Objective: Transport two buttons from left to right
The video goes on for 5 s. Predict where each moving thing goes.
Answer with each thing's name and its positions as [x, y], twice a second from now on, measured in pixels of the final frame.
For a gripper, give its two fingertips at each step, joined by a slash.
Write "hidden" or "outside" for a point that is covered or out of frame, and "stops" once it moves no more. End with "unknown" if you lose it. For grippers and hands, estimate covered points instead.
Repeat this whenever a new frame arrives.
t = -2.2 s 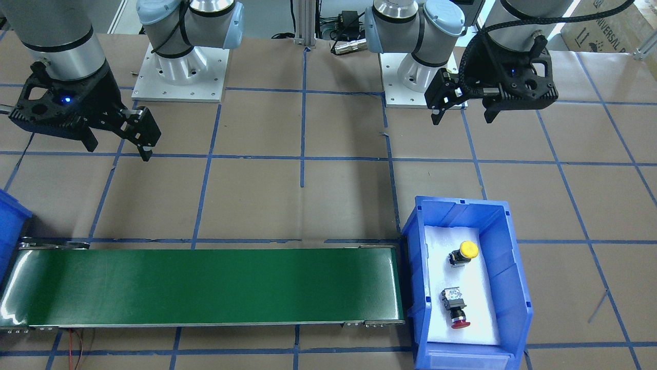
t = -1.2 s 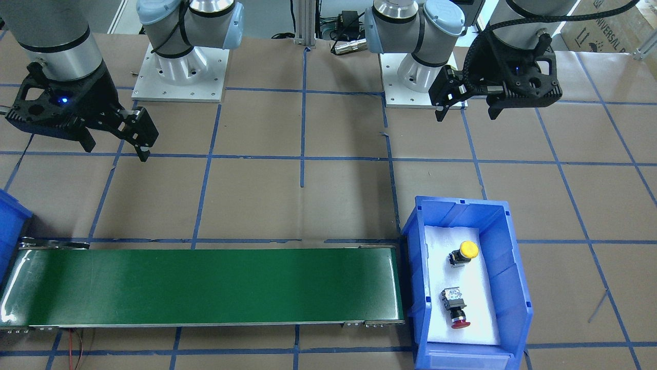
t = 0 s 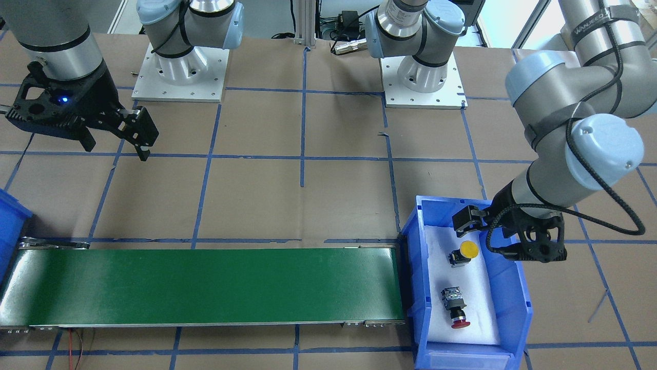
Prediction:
yellow push button: [464, 253] [464, 253] [465, 252] [469, 250] [473, 248] [439, 250] [402, 252] [391, 260] [383, 268] [375, 274] [367, 273]
robot's left gripper: [504, 232]/[461, 232] [491, 247]/[451, 246] [485, 251]/[447, 251] [477, 254]/[458, 254] [486, 247]/[467, 248] [451, 238]/[430, 239] [412, 246]/[392, 247] [399, 259]/[379, 260] [390, 270]/[371, 271] [388, 272]/[367, 273] [407, 270]/[364, 272]
robot's right gripper: [144, 158]/[94, 149] [144, 158]/[93, 150] [144, 158]/[93, 150] [143, 158]/[92, 149] [147, 158]/[96, 150] [146, 158]/[95, 150] [146, 158]/[95, 150] [147, 156]/[96, 148] [160, 153]/[111, 147] stops

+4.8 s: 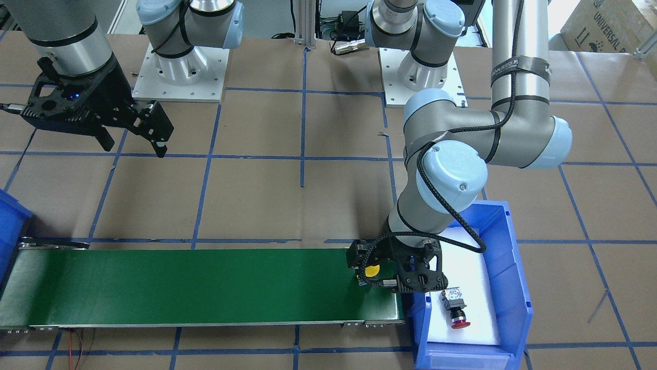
yellow push button: [371, 274] [362, 273] [355, 272] [347, 271] [340, 271] [333, 271] [326, 271] [318, 271] [311, 272] [304, 272] [297, 272]
red push button: [455, 307] [455, 307] [455, 307] [455, 307] [455, 307] [455, 307] [455, 307] [455, 307] [457, 306] [459, 305] [466, 269]
robot's left gripper: [398, 269]/[362, 271] [423, 270]/[377, 273] [463, 275]/[417, 280] [497, 290]/[453, 292] [502, 312]/[460, 314] [494, 324]/[454, 326] [490, 329]/[453, 331] [484, 328]/[450, 331] [480, 328]/[448, 332] [473, 328]/[456, 330] [487, 300]/[469, 302]

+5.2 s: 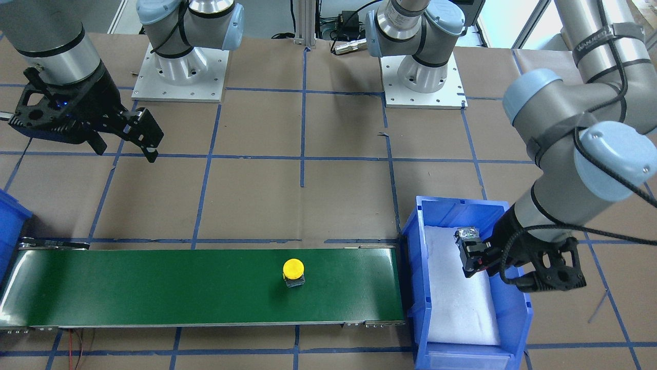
yellow push button: [294, 272] [287, 272] [279, 272] [272, 272] [265, 272] [259, 272] [252, 272] [245, 273] [239, 273] [232, 273] [224, 273]
red push button: [470, 247] [417, 239] [376, 238] [366, 250] [356, 254] [351, 266] [347, 287] [348, 290] [349, 292] [350, 293] [342, 299]
robot's left gripper: [489, 274]/[469, 276] [430, 250]/[408, 250] [385, 256]/[363, 254] [373, 271]/[352, 267] [363, 271]/[343, 267] [361, 276]/[340, 272] [357, 306]/[335, 301] [356, 302]/[336, 296] [363, 296]/[342, 292] [366, 295]/[340, 290] [375, 284]/[337, 276]
robot's right gripper: [153, 159]/[106, 152] [158, 158]/[111, 152] [159, 158]/[112, 152] [157, 158]/[110, 152] [157, 158]/[111, 152] [157, 158]/[110, 152] [158, 155]/[111, 149] [162, 155]/[115, 150] stops

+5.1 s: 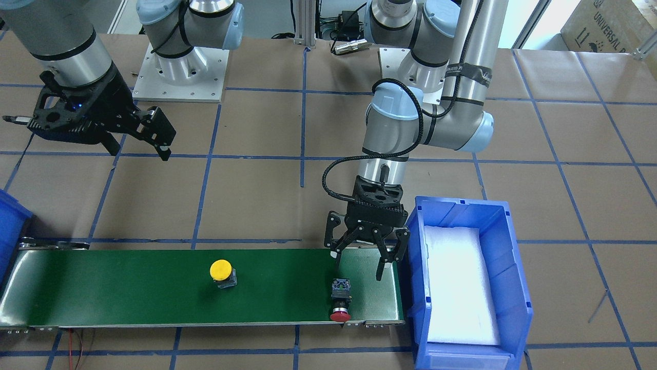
yellow push button: [223, 273] [216, 273] [209, 273] [202, 273] [195, 273] [189, 273] [183, 274] [176, 274] [146, 268] [94, 250] [4, 210]
red push button: [341, 300] [334, 300] [327, 300] [321, 300] [314, 300] [307, 300] [301, 300] [295, 300] [289, 301] [283, 301] [276, 301]
robot's left gripper: [377, 279]/[337, 271] [396, 228]/[353, 220] [436, 147]/[388, 142] [454, 115]/[405, 113] [455, 115]/[406, 114] [459, 115]/[409, 114] [460, 116]/[411, 115] [461, 117]/[411, 115] [480, 117]/[431, 117] [487, 117]/[437, 118] [488, 118]/[438, 119]
robot's right gripper: [167, 158]/[120, 153] [173, 177]/[123, 175] [177, 213]/[126, 212] [188, 235]/[138, 235] [200, 243]/[153, 242] [204, 253]/[158, 252] [203, 262]/[158, 261] [199, 269]/[154, 269] [161, 271]/[140, 272] [104, 242]/[80, 242] outside

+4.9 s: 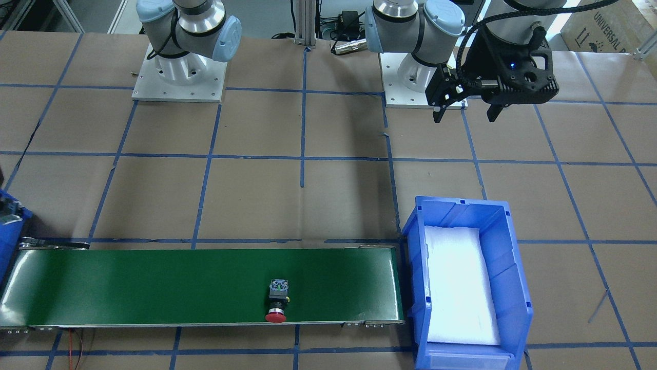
red push button: [277, 301] [271, 301] [265, 301] [259, 301] [253, 301] [247, 301] [241, 301] [235, 301] [229, 301] [223, 301] [216, 301]
robot's right gripper: outside outside outside outside outside outside outside outside outside outside [50, 235]/outside

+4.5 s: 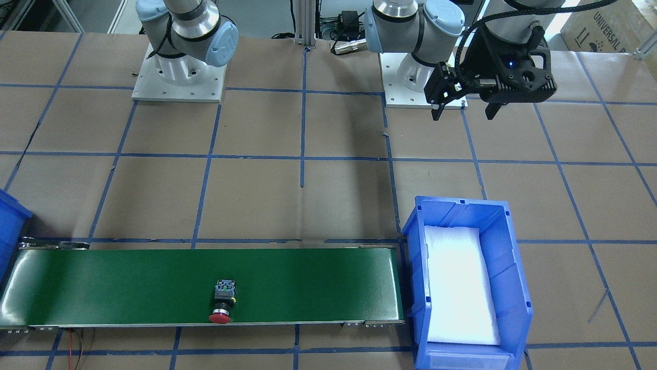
red push button: [223, 301] [216, 301] [210, 301] [203, 301] [195, 302] [188, 303] [171, 296] [150, 286] [139, 281] hidden hidden
robot's right gripper: outside [50, 235]/outside [135, 249]/[80, 246] [179, 257]/[131, 251] [199, 275]/[154, 269] [205, 289]/[160, 283] [207, 300]/[165, 295] [189, 296]/[163, 293] [105, 252]/[83, 250] outside outside

